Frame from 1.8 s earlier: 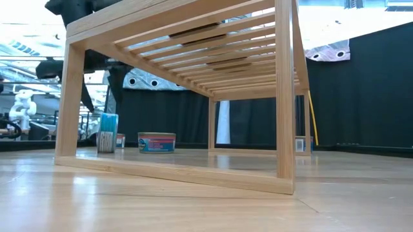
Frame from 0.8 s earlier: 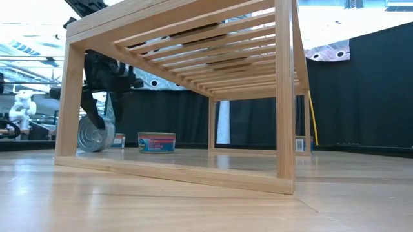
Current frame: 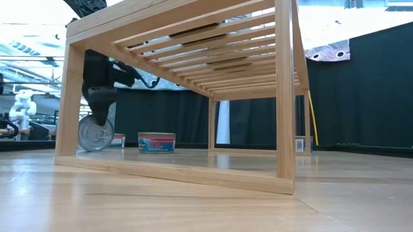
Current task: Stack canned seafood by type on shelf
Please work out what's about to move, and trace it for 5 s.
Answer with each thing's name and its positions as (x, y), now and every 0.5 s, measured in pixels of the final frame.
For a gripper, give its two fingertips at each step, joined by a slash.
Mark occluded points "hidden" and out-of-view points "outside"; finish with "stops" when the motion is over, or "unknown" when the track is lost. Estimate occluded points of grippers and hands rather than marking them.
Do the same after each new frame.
blue tuna can: (96, 133) (103, 133) (108, 131) (110, 128) hidden hidden hidden hidden hidden hidden hidden

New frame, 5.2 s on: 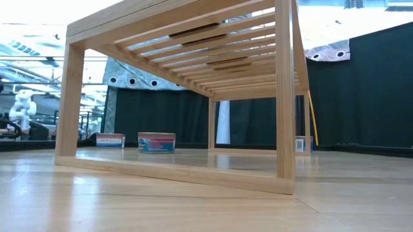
right gripper: outside outside outside (258, 44)/(272, 53) (257, 52)/(271, 60) (256, 56)/(270, 64) (255, 58)/(268, 66) (253, 60)/(267, 68) (252, 62)/(266, 70) (254, 58)/(271, 66) (261, 33)/(281, 42)

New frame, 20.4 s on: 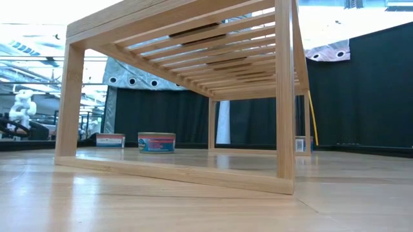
right gripper: outside outside (274, 16)/(284, 31) (262, 35)/(274, 46) (252, 52)/(265, 59) (250, 58)/(263, 65) (249, 64)/(263, 70) (249, 65)/(263, 71) (255, 57)/(269, 63) (264, 41)/(280, 50) (271, 29)/(288, 39)

